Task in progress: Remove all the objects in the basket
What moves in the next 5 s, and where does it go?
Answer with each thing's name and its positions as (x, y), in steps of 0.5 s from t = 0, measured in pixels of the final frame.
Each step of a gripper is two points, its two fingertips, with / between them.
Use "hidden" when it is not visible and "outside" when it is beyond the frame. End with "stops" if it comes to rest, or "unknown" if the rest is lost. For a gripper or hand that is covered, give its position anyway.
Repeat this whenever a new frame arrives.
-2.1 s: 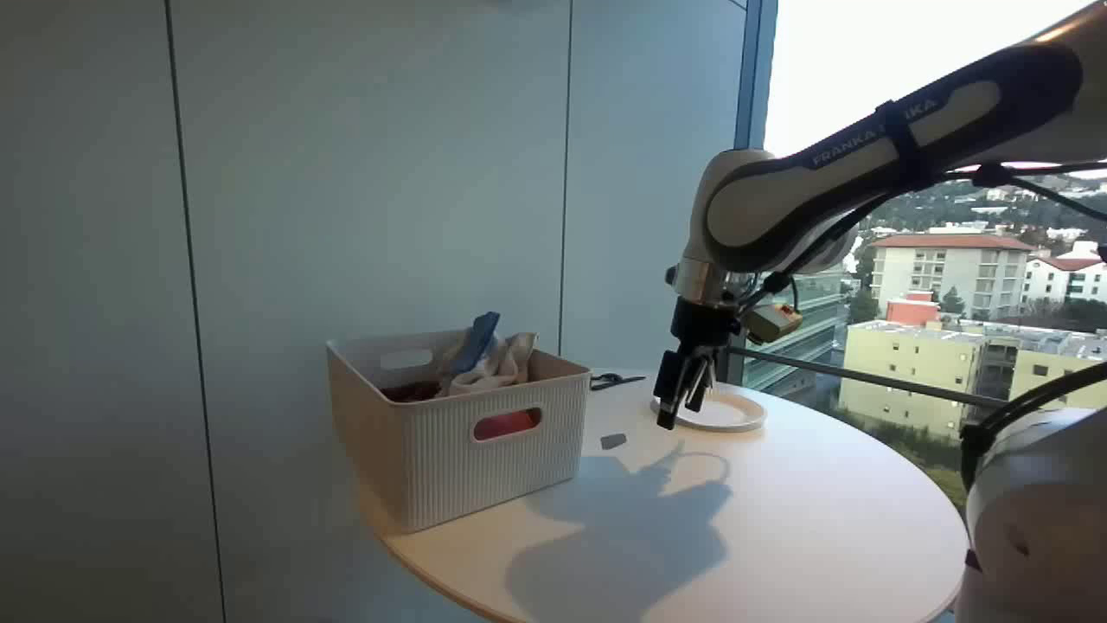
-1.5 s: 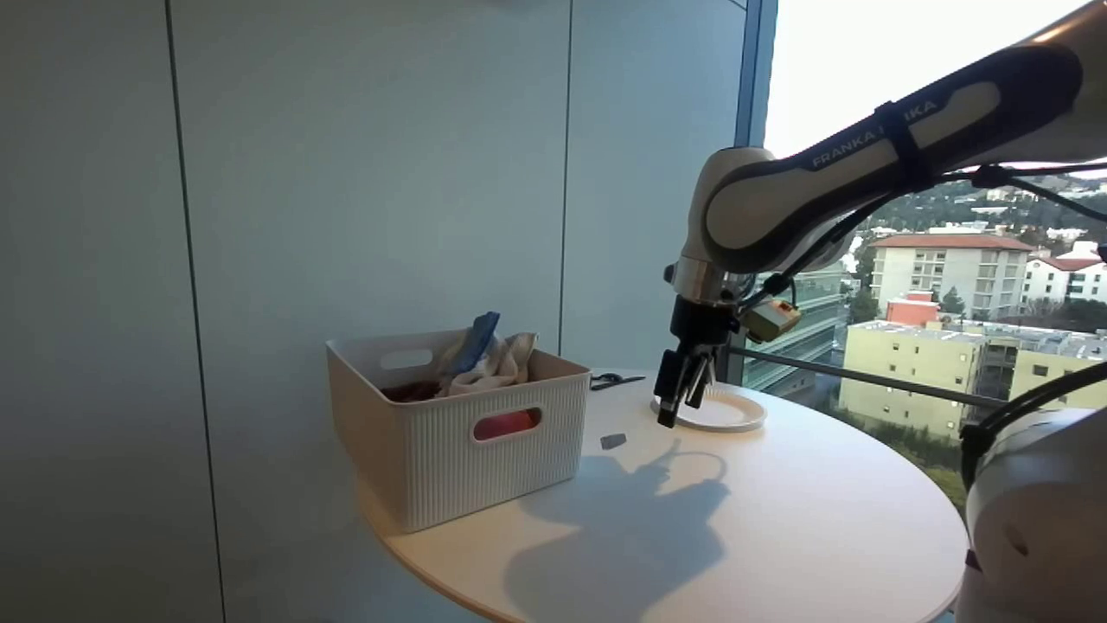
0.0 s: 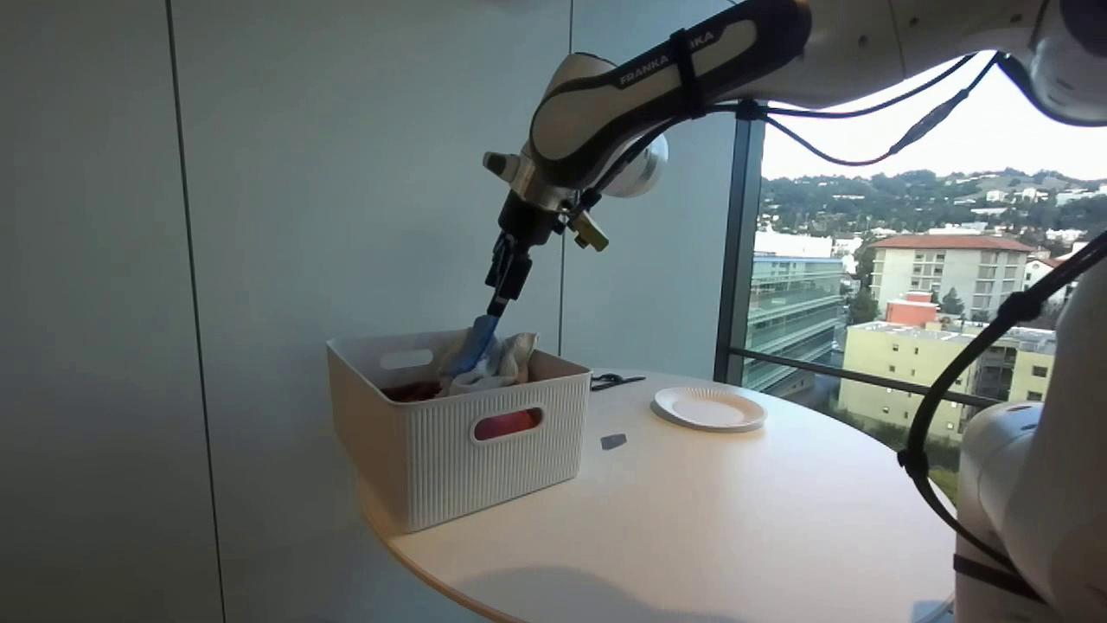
blue sponge: (474, 344) (479, 344) (487, 343) (486, 344) (484, 347) (472, 355) (468, 360) (469, 363) (477, 320) (486, 270) hidden
off-white towel: (491, 369) (491, 369) (491, 369) (491, 369) (489, 369) (485, 372) (484, 374) (484, 374) (485, 353) (491, 324) (562, 253)
gripper: (490, 285)/(494, 313) (454, 307)/(458, 332) (490, 294)/(503, 325) (509, 287)/(531, 313) (515, 323)/(542, 345) (481, 339)/(510, 366) (479, 342)/(503, 367) (489, 356)/(496, 364) (489, 334)/(491, 336) (504, 241)/(506, 244) (573, 148)/(574, 151)

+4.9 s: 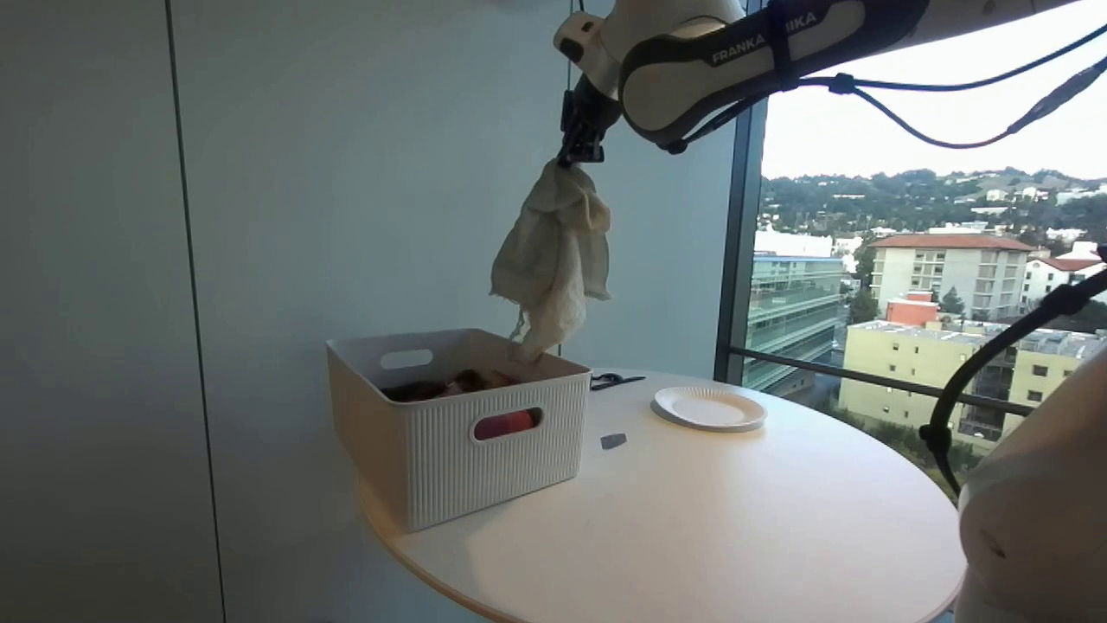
off-white towel: (552, 258) (623, 229) (621, 339) (611, 422) stops
gripper: (563, 159)/(564, 162) (640, 123)/(641, 126) (624, 259)/(625, 262) (599, 323)/(600, 342) (559, 241)/(567, 279) (470, 271)/(487, 304) (461, 335)/(484, 358) (473, 374)/(499, 386) (452, 411)/(481, 422) (456, 426)/(486, 438) (458, 411)/(471, 418)

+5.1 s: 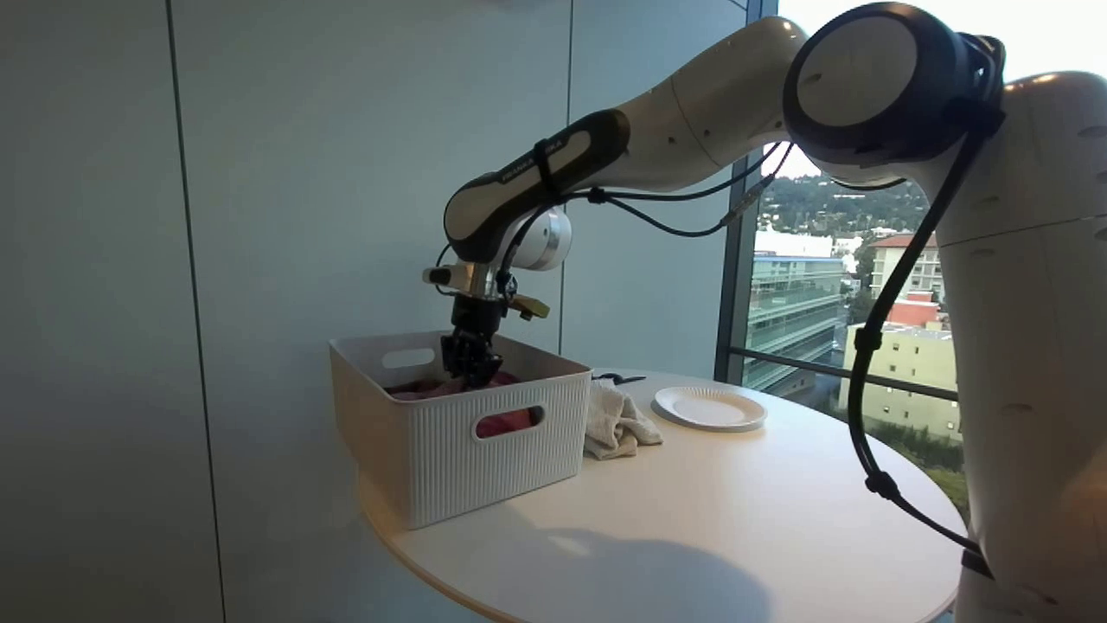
pink cloth: (474, 403) (467, 308) (549, 241) (624, 306) (633, 367) (642, 424) stops
gripper: (457, 401)/(467, 407) (471, 276)/(473, 278) (569, 195)/(571, 197) (636, 300)/(637, 303) (639, 339)/(639, 353) (607, 222)/(608, 253) (523, 226)/(531, 255) (473, 301)/(484, 324) (473, 351)/(486, 371) (457, 385)/(473, 406) (457, 401)/(473, 422)

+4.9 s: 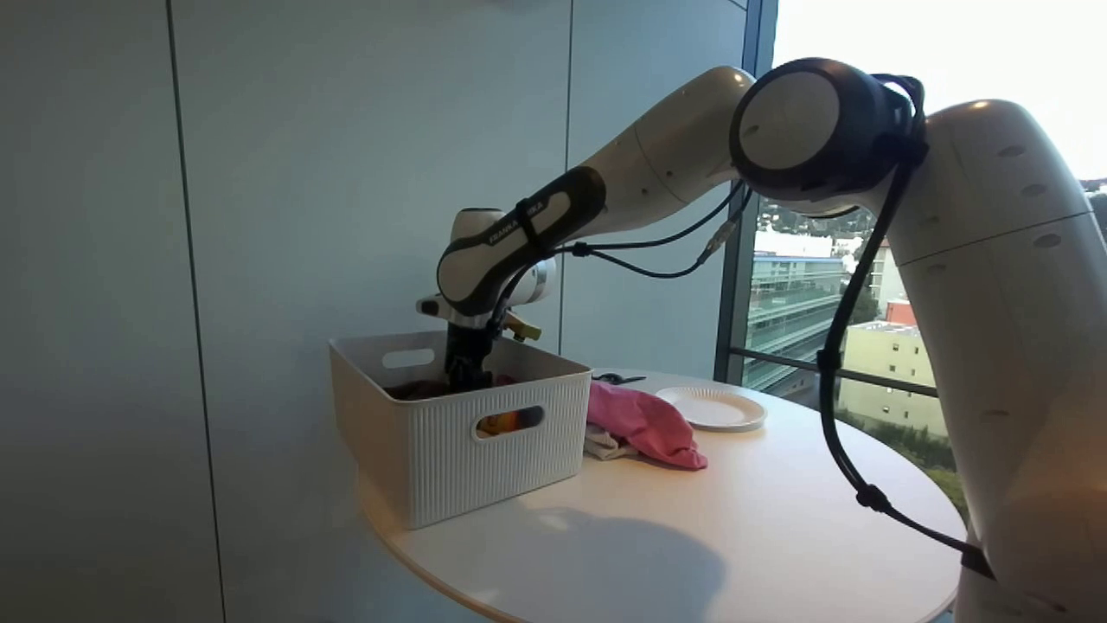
red plush radish with green leaves: (483, 395) (483, 396) (496, 348) (510, 297) (550, 300) (613, 350) (675, 400) (696, 418) stops
gripper: (457, 400)/(474, 422) (457, 403)/(466, 415) (458, 380)/(460, 382) (469, 291)/(469, 294) (560, 228)/(560, 231) (640, 323)/(639, 326) (665, 314)/(658, 333) (626, 207)/(617, 241) (526, 231)/(521, 263) (459, 316)/(467, 343) (437, 367)/(462, 385)

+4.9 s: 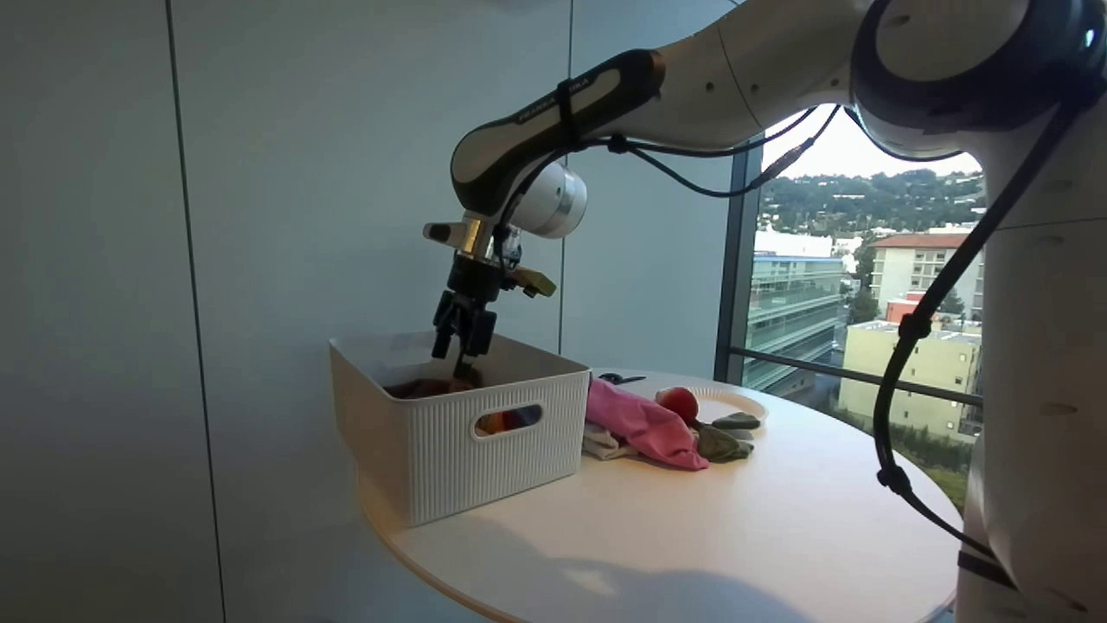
peach cloth: (467, 429) (467, 429) (467, 429) (459, 430) (448, 428) (424, 382) (450, 300) (535, 233) (629, 254) (658, 352) (654, 393)
gripper: (441, 357)/(461, 377) (426, 384)/(455, 402) (408, 399)/(437, 418) (406, 417)/(430, 432) (412, 412)/(419, 417) (419, 362)/(422, 365) (446, 242)/(448, 246) (537, 158)/(538, 162) (651, 164)/(650, 169) (656, 298)/(655, 303) (642, 308)/(635, 327)

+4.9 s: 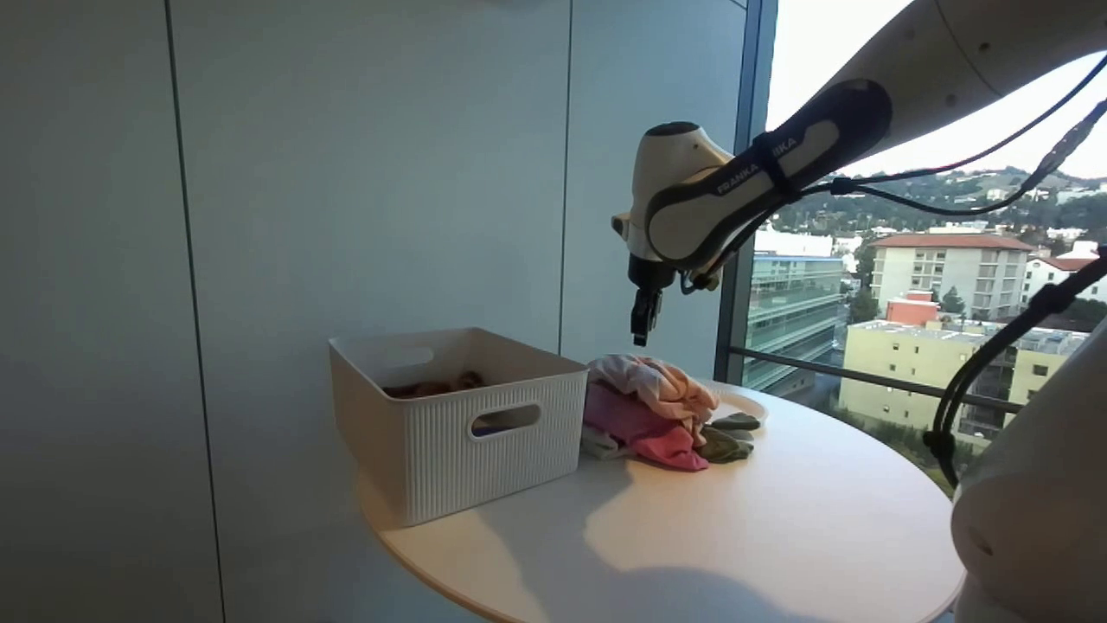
brown plush animal: (434, 396) (434, 396) (434, 396) (434, 396) (434, 396) (434, 396) (434, 398) (434, 400) (433, 400) (426, 371) (430, 325)
gripper: (646, 327)/(641, 342) (624, 217)/(616, 248) (528, 222)/(529, 251) (470, 288)/(481, 316) (429, 315)/(444, 341) (412, 369)/(430, 393) (416, 406)/(437, 430) (419, 415)/(433, 431) (421, 418)/(423, 421) (415, 386)/(417, 389) (421, 342)/(424, 345)

